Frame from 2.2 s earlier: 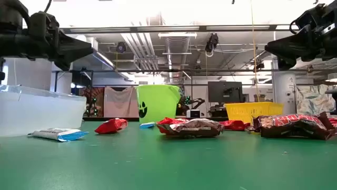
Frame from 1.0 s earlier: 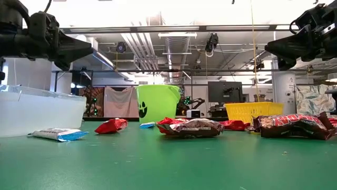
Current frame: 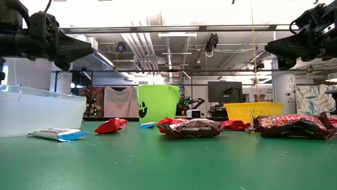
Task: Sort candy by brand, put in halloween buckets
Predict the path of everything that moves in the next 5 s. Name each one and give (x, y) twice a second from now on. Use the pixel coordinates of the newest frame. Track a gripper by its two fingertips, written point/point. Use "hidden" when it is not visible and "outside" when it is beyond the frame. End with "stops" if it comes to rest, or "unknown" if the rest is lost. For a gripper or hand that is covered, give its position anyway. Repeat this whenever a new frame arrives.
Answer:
brown candy bar: hidden hidden hidden hidden hidden hidden hidden hidden hidden (110, 80) (149, 54)
robot's left gripper: (93, 51)/(92, 47) (93, 51)/(92, 47) (91, 55)/(92, 48) (90, 47)/(91, 40) (102, 39)/(102, 35) (62, 80)/(66, 81) (66, 100)/(74, 103) (69, 115)/(75, 117) (70, 120)/(71, 120) (116, 76)/(116, 76) (157, 49)/(157, 49)
robot's right gripper: (267, 55)/(265, 56) (262, 51)/(261, 54) (259, 52)/(258, 55) (253, 46)/(252, 49) (244, 31)/(243, 34) (234, 44)/(234, 46) (233, 50)/(233, 52) stops

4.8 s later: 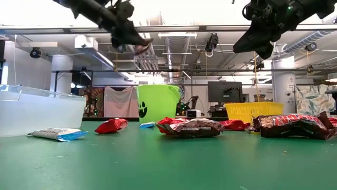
brown candy bar: (143, 47) (157, 63) hidden hidden hidden hidden hidden hidden hidden hidden hidden
robot's left gripper: (147, 44)/(147, 44) (159, 62)/(160, 61) (156, 63)/(160, 61) (153, 40)/(155, 35) (129, 35)/(131, 30) (119, 20)/(120, 14) (117, 26)/(118, 20) (118, 26)/(119, 21) (119, 28)/(120, 23) (120, 29)/(121, 24) (132, 41)/(132, 35)
robot's right gripper: (233, 50)/(233, 52) (233, 50)/(233, 52) (233, 50)/(233, 52) (228, 42)/(228, 45) (211, 59)/(212, 61) (194, 93)/(198, 94) (200, 123)/(203, 120) (200, 130)/(201, 129) (197, 126)/(197, 125) (193, 110)/(193, 110) (194, 120)/(195, 120)

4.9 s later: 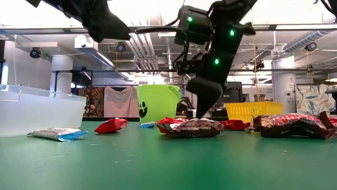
white and blue candy bar: hidden hidden hidden hidden hidden (192, 119) (192, 118) (193, 116) (201, 108) (209, 100) (219, 92)
robot's left gripper: (131, 38)/(130, 33) (136, 49)/(136, 44) (138, 46)/(138, 42) (154, 78)/(154, 77) (173, 115)/(173, 115) (169, 125)/(169, 125) (168, 127)/(168, 127) (170, 128)/(170, 128) (170, 129)/(170, 129) (171, 118)/(171, 118) (154, 65)/(154, 65)
robot's right gripper: (197, 119)/(197, 119) (197, 114)/(197, 114) (177, 117)/(177, 117) (211, 84)/(211, 84) (199, 104)/(202, 106) (193, 114)/(200, 119) (190, 105)/(195, 111) (191, 105)/(195, 110) (193, 117)/(195, 121) (196, 116)/(196, 117) (233, 84)/(233, 84)

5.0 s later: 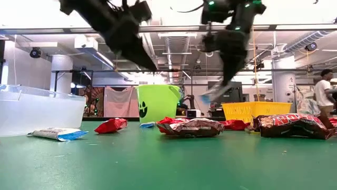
white and blue candy bar: (216, 92) (251, 92) hidden hidden hidden hidden hidden hidden hidden hidden hidden
red candy bar: (112, 126) (112, 126) (112, 126) (112, 126) (111, 125) (110, 124) (107, 124) (105, 124) (107, 123) (112, 109) (87, 55)
robot's left gripper: (155, 68)/(155, 68) (150, 48)/(150, 48) (144, 56)/(144, 56) (119, 77)/(119, 77) (118, 103)/(123, 103) (118, 123)/(122, 125) (127, 120)/(127, 120) (117, 109)/(118, 109) (117, 121)/(110, 126) (121, 127)/(120, 128) (95, 58)/(94, 58)
robot's right gripper: (229, 85)/(229, 86) (251, 84)/(254, 84) (228, 73)/(232, 75) (222, 66)/(225, 69) (220, 64)/(222, 67) (221, 66)/(223, 69) (225, 72)/(227, 74) (225, 72)/(227, 74) (223, 70)/(225, 73) stops

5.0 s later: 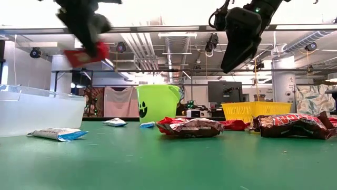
red candy bar: (87, 55) (53, 86) (57, 123) stops
brown PayDay candy bar: (294, 126) (294, 126) (294, 126) (294, 126) (292, 113) (254, 77) (183, 34) (166, 56) hidden hidden hidden
robot's left gripper: (95, 58)/(94, 58) (46, 88)/(45, 87) (67, 76)/(63, 74) (107, 52)/(105, 51) (109, 53)/(107, 53) (112, 50)/(110, 50) (123, 43)/(122, 41) (125, 52)/(123, 53) (122, 61)/(117, 64) (121, 66)/(114, 69) (122, 98)/(114, 101)
robot's right gripper: (222, 69)/(224, 73) (217, 64)/(219, 69) (239, 56)/(236, 66) (312, 97)/(300, 104) (314, 136)/(306, 135) (254, 72)/(254, 75) (175, 38)/(176, 39) (163, 65)/(165, 66) (154, 74)/(159, 77) (173, 48)/(177, 54) (187, 37)/(190, 44)

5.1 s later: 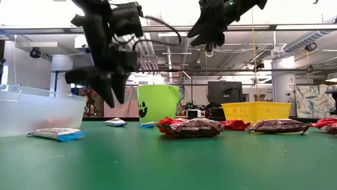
white and blue candy bar: (115, 122) (115, 122) (115, 122) (115, 122) (115, 122) (115, 122) (115, 122) (116, 123) (119, 123) (121, 124) (122, 125)
robot's left gripper: (121, 103)/(114, 107) (124, 115)/(117, 119) (125, 109)/(117, 113) (113, 84)/(108, 85) (117, 86)/(115, 87) (119, 97)/(119, 97) (118, 111)/(118, 111) (118, 120)/(118, 120) (122, 120)/(122, 120) (124, 123)/(124, 123) (126, 122)/(126, 122)
robot's right gripper: (188, 37)/(191, 45) (189, 40)/(192, 47) (189, 40)/(192, 47) (189, 40)/(192, 47) (191, 45)/(194, 52) (193, 47)/(196, 54) (193, 47)/(195, 54) (193, 47)/(195, 54) (193, 47)/(195, 54) (193, 45)/(195, 52) (193, 42)/(195, 50)

